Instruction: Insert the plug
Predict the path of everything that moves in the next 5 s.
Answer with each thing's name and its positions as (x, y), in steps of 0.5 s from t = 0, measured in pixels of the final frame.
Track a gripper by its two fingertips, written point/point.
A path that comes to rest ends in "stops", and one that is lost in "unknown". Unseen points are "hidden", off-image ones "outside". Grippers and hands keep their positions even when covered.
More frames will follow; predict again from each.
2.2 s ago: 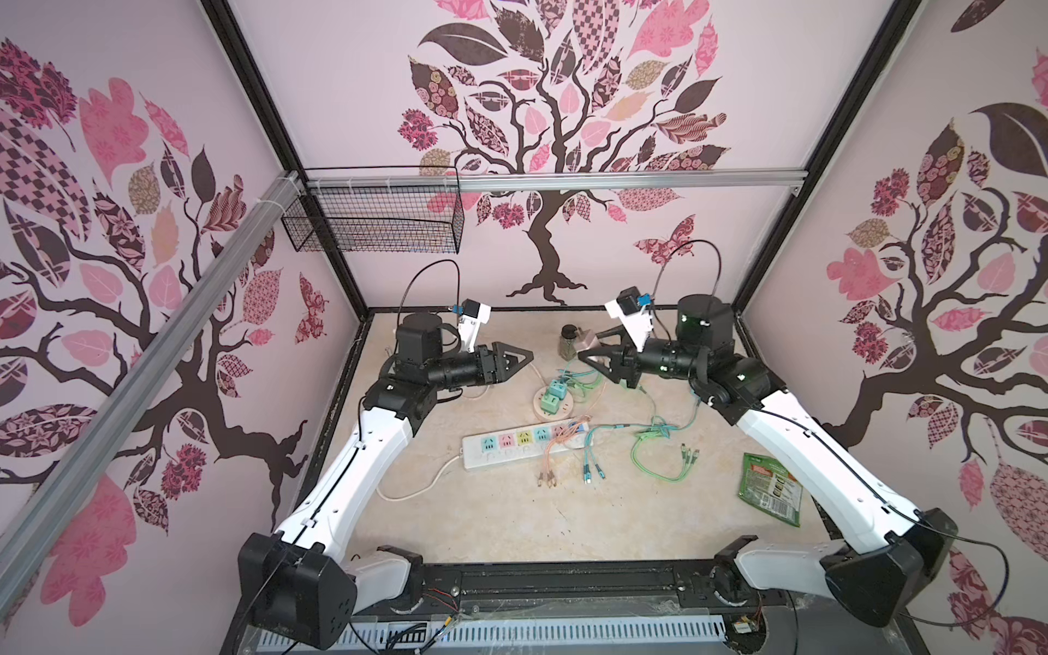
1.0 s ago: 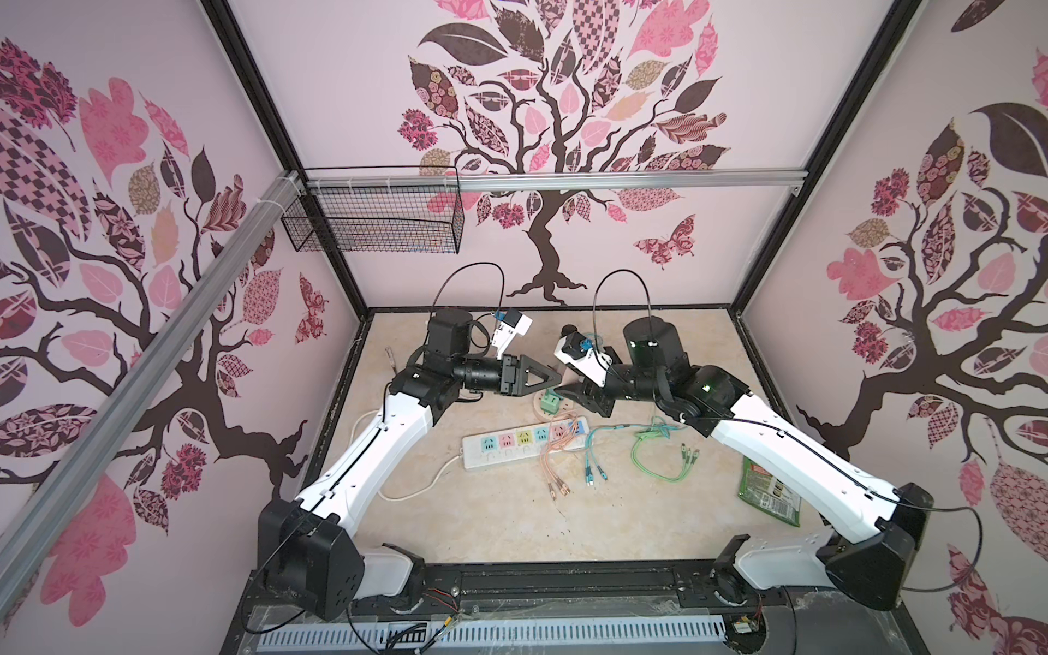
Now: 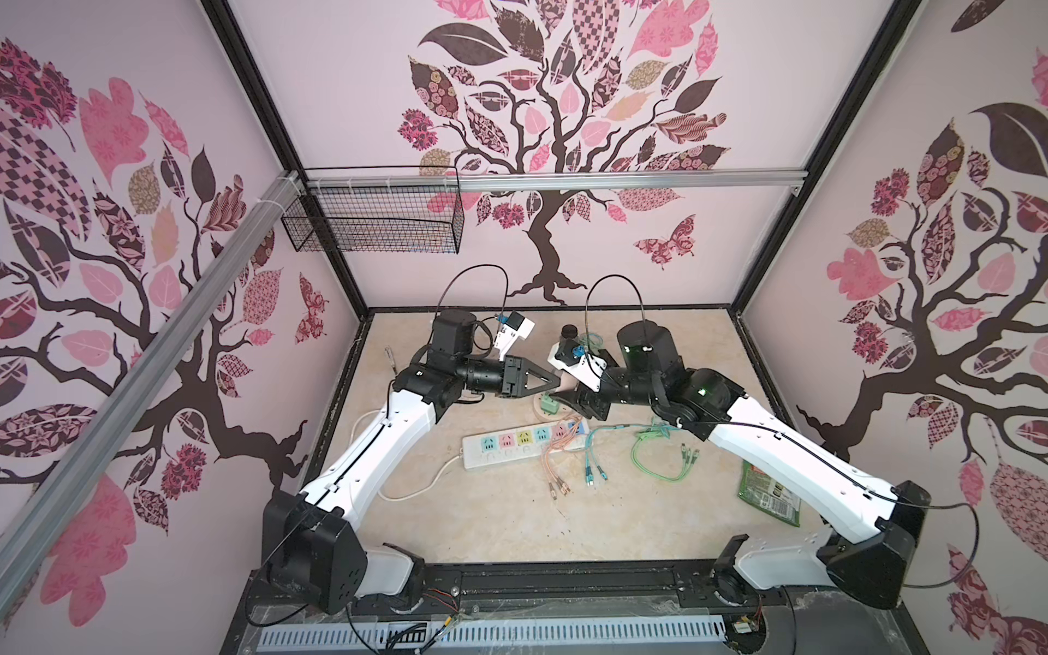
pink charger plug: (562, 380) (565, 359) (564, 344) (564, 338) (568, 341) (570, 342) (571, 341) (570, 341) (579, 358) (544, 434) (522, 440)
robot's left gripper: (554, 383)/(558, 382) (553, 361)/(558, 361) (552, 346)/(556, 346) (552, 337)/(555, 338) (557, 342)/(559, 343) (559, 344)/(561, 347) (560, 342)/(562, 345) (561, 344)/(564, 348) (505, 352)/(516, 355) (468, 412)/(487, 403) (451, 445)/(470, 434)
robot's right gripper: (550, 397)/(559, 370) (589, 371)/(607, 349) (593, 369)/(595, 357) (587, 359)/(587, 350) (575, 349)/(574, 341) (572, 347)/(571, 340) (570, 346)/(568, 340) (568, 345)/(567, 342) (582, 359)/(584, 352) (547, 439)/(550, 429) (523, 448)/(527, 439)

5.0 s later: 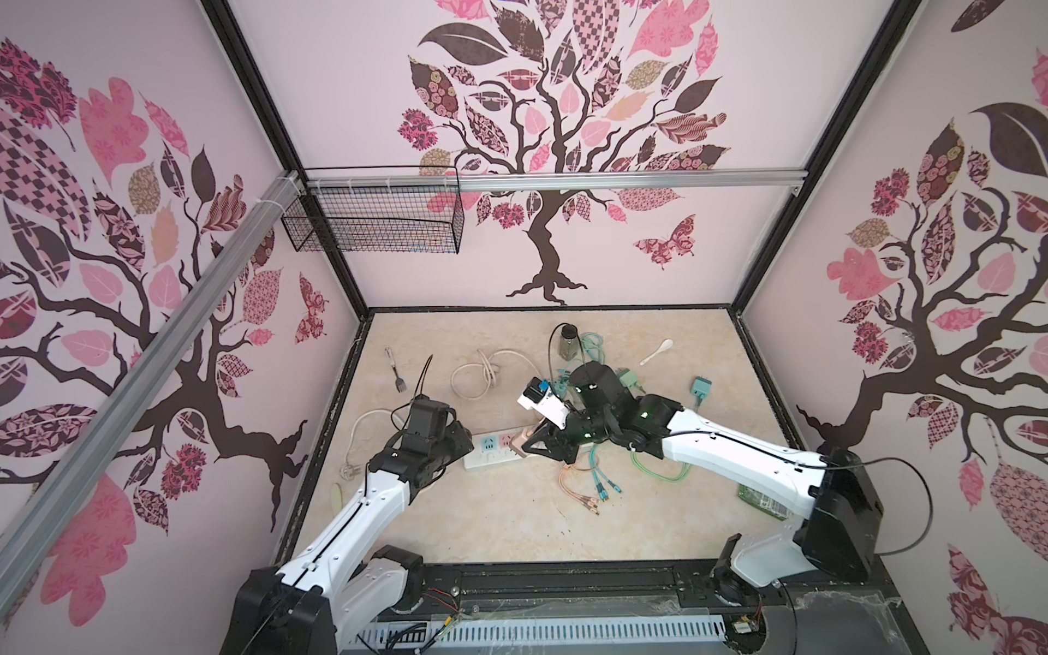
pink charger plug: (522, 440) (506, 437) (499, 434) (494, 434) (492, 435) stops
robot's right gripper: (523, 448)/(527, 439) (505, 446)/(509, 437) (496, 441)/(498, 431) (496, 446)/(496, 435) (493, 445)/(492, 435) (492, 445)/(491, 434) (492, 445)/(490, 435) (492, 446)/(490, 436) (492, 448)/(491, 435) (496, 456)/(496, 437) (501, 460)/(501, 438)

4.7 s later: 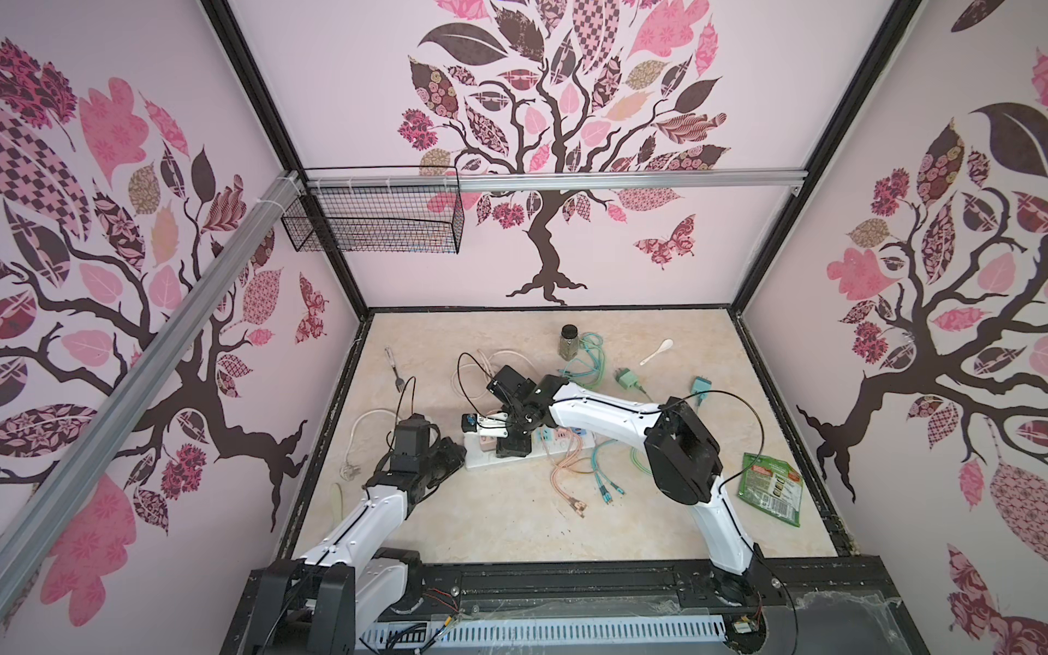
robot's left gripper: (461, 454)/(466, 450) (460, 448)/(466, 444) (458, 442)/(465, 437) (451, 424)/(463, 417) (450, 428)/(463, 419) (449, 423)/(465, 414) (448, 425)/(466, 415) (445, 423)/(466, 413) stops
robot's right gripper: (499, 457)/(499, 436) (504, 470)/(503, 447) (516, 475)/(516, 455) (565, 417)/(573, 406) (576, 424)/(586, 417) (637, 387)/(655, 389) (683, 384)/(707, 392) (695, 383)/(719, 393) (695, 385)/(712, 392) (692, 385)/(707, 390) (682, 346)/(698, 349)

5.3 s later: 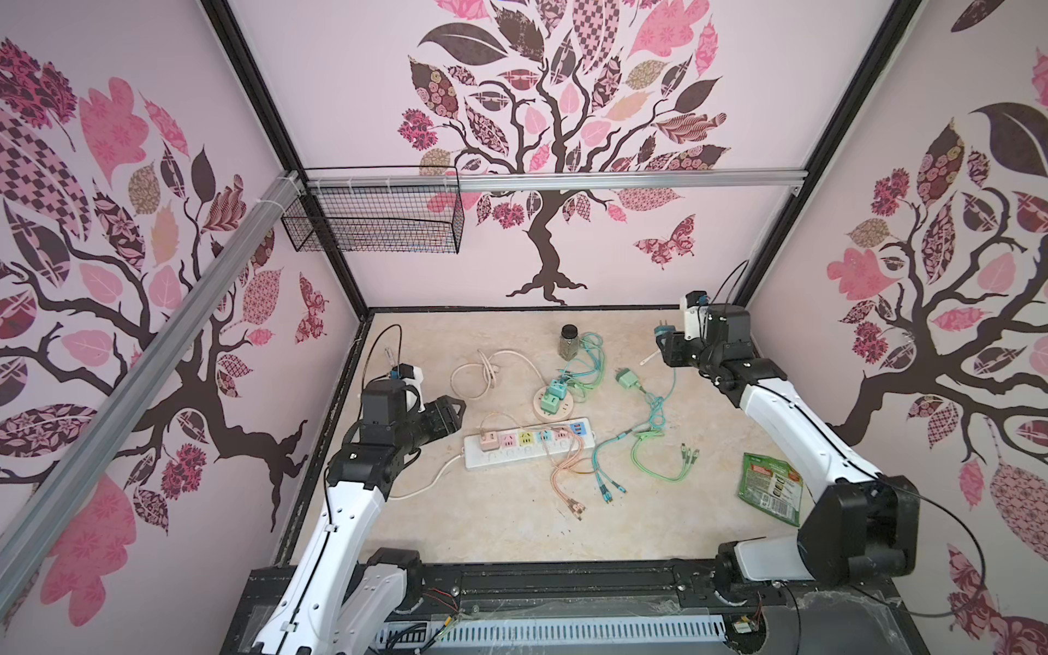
teal charger plug: (665, 336) (611, 355) (566, 372) (544, 381) (534, 386) (531, 385) (529, 380) (527, 372) (524, 360) stops
robot's left gripper: (440, 414)/(464, 405) (452, 387)/(475, 379) (482, 373)/(498, 372) (514, 386)/(523, 386) (519, 388)/(525, 387) (521, 394)/(526, 392) (522, 396)/(525, 394) (519, 375)/(523, 376) (516, 361)/(519, 366) stops
robot's right gripper: (659, 338)/(675, 338) (609, 352)/(622, 344) (562, 387)/(571, 372) (541, 397)/(548, 378) (530, 400)/(536, 380) (525, 403)/(531, 381) (523, 405)/(530, 379) (566, 379)/(579, 357) (551, 381)/(551, 369) (544, 370)/(541, 361) (532, 367)/(528, 357)

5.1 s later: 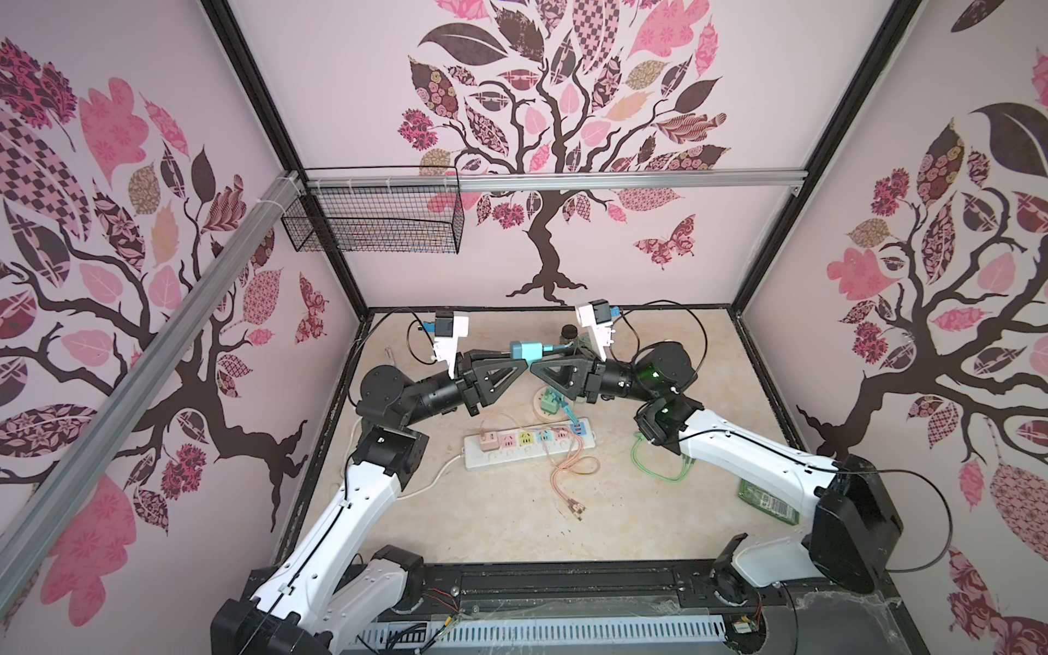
teal charger plug: (527, 352) (527, 352) (527, 352) (534, 350) (565, 340) (615, 325) (629, 332) (633, 340) stops
robot's left gripper: (523, 357)/(526, 363) (524, 357)/(527, 364) (525, 357)/(528, 364) (524, 359)/(528, 367) (514, 380)/(524, 399) (511, 399)/(527, 408) (541, 422)/(555, 438) (543, 422)/(555, 437) (551, 428)/(560, 438) stops
robot's right gripper: (531, 367)/(527, 359) (530, 362)/(527, 356) (529, 358)/(526, 352) (528, 359)/(527, 353) (561, 347)/(564, 341) (609, 325)/(616, 322) (628, 333)/(635, 331) (631, 342)/(638, 340) stops

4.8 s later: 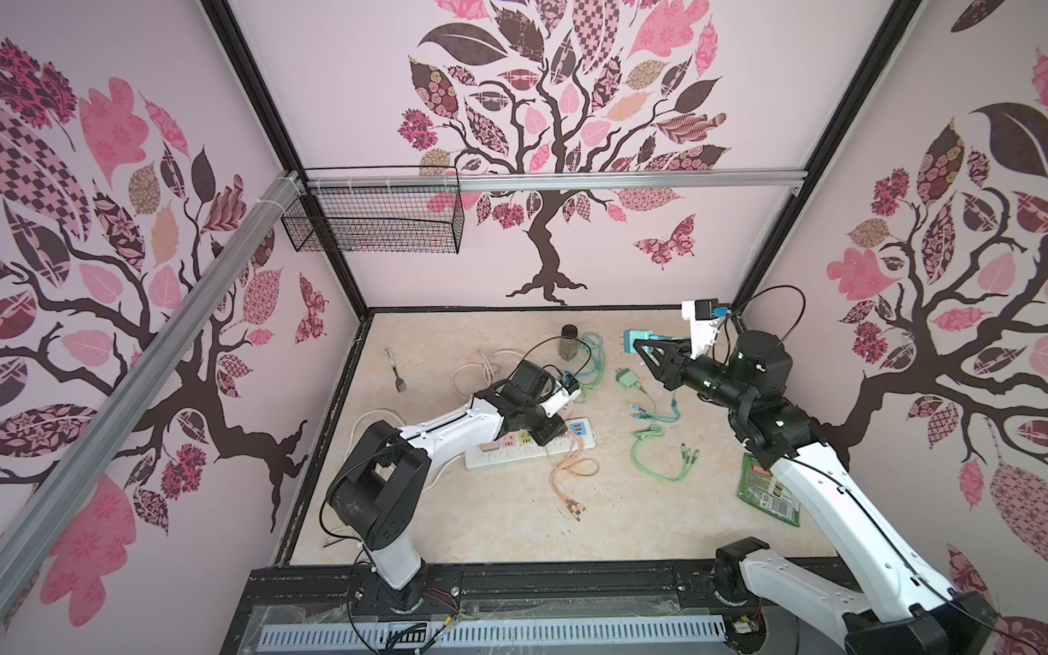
teal charger plug: (637, 341) (640, 341) (639, 341) (630, 349) (622, 362) (601, 370) (573, 383) (550, 410) (539, 423) (533, 428) (530, 432)
robot's left gripper: (554, 419)/(564, 430) (557, 434)/(560, 438) (553, 436)/(554, 438) (530, 464)/(533, 467) (516, 470)/(525, 475) (498, 426)/(514, 429) (450, 426)/(467, 420) (452, 449)/(464, 443) (464, 450)/(472, 446) stops
robot's right gripper: (636, 342)/(643, 340) (639, 341)/(647, 338) (638, 342)/(645, 340) (629, 349)/(636, 347) (618, 362)/(625, 359) (601, 369)/(609, 364) (571, 389)/(576, 381) (541, 431)/(544, 422) (538, 438)/(539, 428) stops

